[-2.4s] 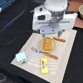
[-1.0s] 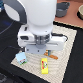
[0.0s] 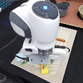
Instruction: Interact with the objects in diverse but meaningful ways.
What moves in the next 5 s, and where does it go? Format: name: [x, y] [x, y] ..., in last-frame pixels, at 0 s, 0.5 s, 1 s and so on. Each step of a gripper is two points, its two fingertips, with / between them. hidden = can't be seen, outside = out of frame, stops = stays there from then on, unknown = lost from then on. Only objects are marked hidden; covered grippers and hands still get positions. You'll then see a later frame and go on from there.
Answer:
yellow butter box: [44, 66] [44, 66] [44, 66] [48, 65] [52, 56] [53, 45] [54, 43] [55, 42] [55, 43] [55, 42] [57, 39]
robot gripper: [37, 62]/[52, 63] [37, 64]/[51, 65] [40, 65]/[50, 66] [44, 64]/[52, 65] [47, 56]/[56, 56] [49, 45]/[58, 45] [50, 42]/[59, 43] [50, 42]/[59, 42] [52, 44]/[59, 41] [53, 45]/[57, 39] [54, 42]/[58, 36]

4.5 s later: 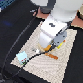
yellow butter box: [55, 42] [57, 39] [53, 41] [49, 42] [48, 39] [46, 34] [43, 30] [41, 31] [40, 32] [37, 34] [34, 36]
robot gripper: [53, 45]/[57, 39] [54, 42]/[58, 36] [51, 43]/[55, 38] [47, 44]/[52, 39] [45, 41]/[50, 37] [43, 35]/[48, 31] [40, 32]/[46, 28] [38, 33]/[44, 29] [36, 33]/[43, 31] [34, 34]/[40, 33] [31, 36]/[38, 35]

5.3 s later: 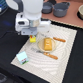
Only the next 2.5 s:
yellow butter box: [33, 37] [33, 38] [33, 38] [34, 39] [34, 39] [34, 40]
robot gripper: [29, 37]/[36, 36] [29, 37]/[36, 37] [30, 38]/[37, 38] [30, 37]/[38, 37] [29, 36]/[40, 36] [29, 36]/[41, 35]

